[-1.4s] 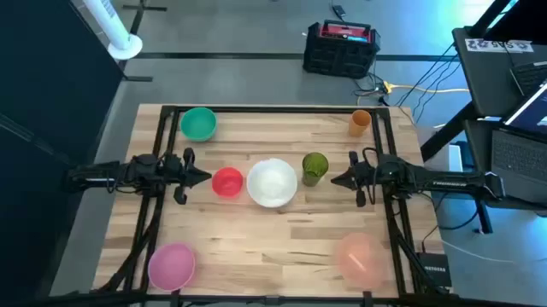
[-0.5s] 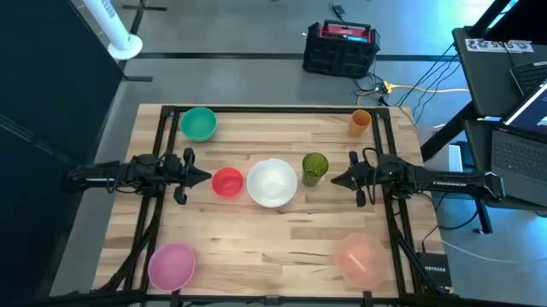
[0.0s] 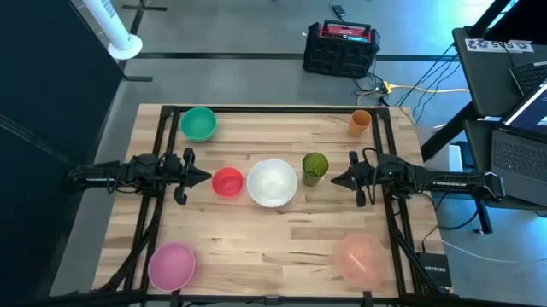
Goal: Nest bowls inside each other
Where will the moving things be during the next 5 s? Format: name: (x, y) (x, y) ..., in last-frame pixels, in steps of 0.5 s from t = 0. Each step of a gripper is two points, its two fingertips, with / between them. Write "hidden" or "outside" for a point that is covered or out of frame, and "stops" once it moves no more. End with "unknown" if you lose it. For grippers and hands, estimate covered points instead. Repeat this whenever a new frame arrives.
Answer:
green bowl: (198, 125) (198, 125) (198, 125) (198, 125) (198, 125) (198, 125) (198, 125) (198, 125) (198, 125) (200, 123) (199, 157)
robot's left gripper: (211, 177)/(211, 177) (211, 177)/(211, 177) (211, 172)/(211, 172) (200, 141)/(200, 141) (200, 125)/(201, 126) (192, 129)/(195, 135) (206, 129)/(206, 135) (201, 134)/(203, 140) (198, 138)/(200, 143) (205, 140)/(205, 141) (206, 157)/(206, 157)
robot's right gripper: (331, 181)/(331, 181) (331, 181)/(331, 181) (331, 178)/(331, 178) (331, 167)/(331, 167) (333, 161)/(333, 161) (333, 164)/(333, 164) stops

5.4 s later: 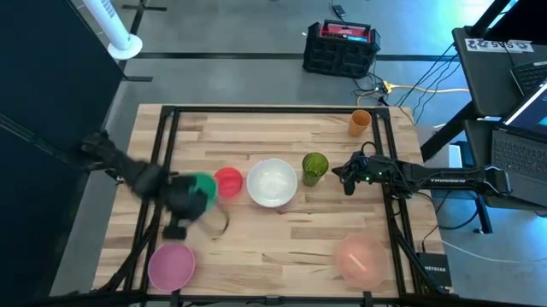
green bowl: (197, 192) (185, 226) (174, 254) (173, 258) (183, 244) (214, 219) (221, 221) (222, 226) stops
pink bowl: (172, 266) (172, 266) (172, 266) (173, 263) (183, 248) (214, 223) (221, 225) stops
robot's left gripper: (199, 215)/(199, 215) (173, 270)/(173, 270) (168, 282)/(168, 282) (164, 288)/(164, 288) (185, 266)/(185, 267) (210, 241)/(209, 241) (216, 244)/(215, 246) (217, 243)/(215, 248) (230, 219)/(229, 224) (233, 163)/(235, 167) (226, 163)/(226, 168)

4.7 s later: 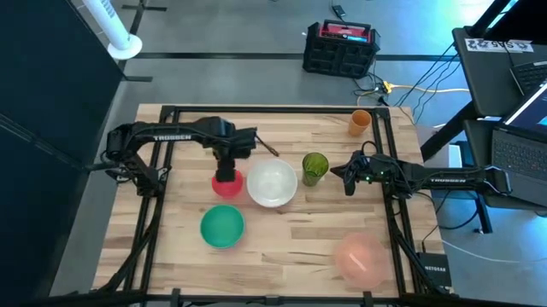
small red bowl: (227, 182) (227, 182) (227, 182) (227, 182) (226, 180) (222, 175) (217, 200) (217, 220) (220, 223) stops
robot's left gripper: (230, 161)/(231, 166) (223, 164)/(222, 168) (222, 164)/(222, 168) (223, 165)/(224, 169) (225, 168)/(226, 171) (226, 166)/(226, 166) (222, 176)/(222, 176) (222, 211)/(222, 211) (223, 210)/(223, 214) (220, 206)/(219, 213) (232, 200)/(232, 208)

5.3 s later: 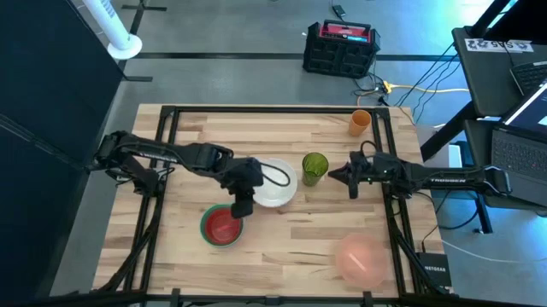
translucent peach bowl: (362, 260) (362, 260) (362, 260) (361, 260) (360, 261) (329, 233) (298, 206) (273, 185) (273, 191) stops
robot's left gripper: (244, 197)/(244, 205) (237, 192)/(236, 200) (233, 191)/(232, 199) (232, 190)/(231, 198) (231, 190)/(230, 198) (226, 187)/(226, 195) (217, 180)/(217, 188) (214, 177)/(214, 186) (214, 177)/(214, 186) (214, 177)/(214, 186) (218, 182)/(217, 190)
robot's right gripper: (328, 174)/(328, 174) (344, 199)/(344, 199) (353, 239)/(352, 232) (356, 241)/(355, 230) (346, 240)/(346, 239) (308, 202)/(308, 202) (275, 167)/(275, 167) (274, 164)/(274, 163) (273, 172)/(274, 167) (270, 167)/(270, 158) (294, 184)/(293, 173)

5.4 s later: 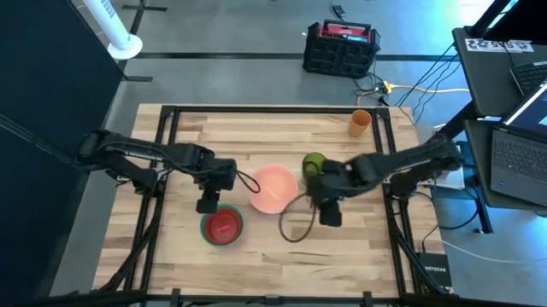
green bowl: (222, 226) (222, 226) (222, 227) (220, 226) (236, 207) (266, 184) (271, 188) stops
pink bowl: (222, 228) (222, 228) (222, 228) (220, 228) (236, 209) (266, 186) (271, 189) stops
small red bowl: (223, 226) (223, 226) (222, 226) (221, 224) (237, 203) (266, 181) (271, 187) stops
robot's left gripper: (220, 192)/(219, 200) (223, 199)/(222, 206) (227, 207)/(226, 214) (226, 207)/(226, 211) (240, 188)/(239, 190) (263, 174)/(264, 175) (269, 176)/(269, 177) (270, 170)/(271, 175) (267, 159)/(266, 167) (251, 132)/(250, 141) (241, 118)/(241, 127)
robot's right gripper: (317, 204)/(317, 192) (332, 212)/(334, 201) (336, 213)/(339, 203) (342, 209)/(345, 198) (350, 216)/(355, 206) (352, 228)/(356, 219) (352, 231)/(357, 222) (351, 229)/(356, 220) (334, 206)/(339, 196) (315, 133)/(323, 126) (340, 92)/(349, 86)

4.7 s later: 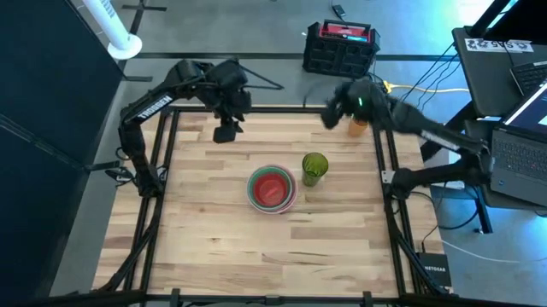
robot's right gripper: (325, 101)/(334, 94) (342, 100)/(351, 94) (348, 120)/(356, 114) (347, 128)/(353, 124) (343, 126)/(343, 126) (329, 132)/(329, 132) (322, 166)/(322, 166) (319, 172)/(319, 172) (318, 178)/(318, 178) (317, 189)/(317, 189) (314, 193)/(314, 192)

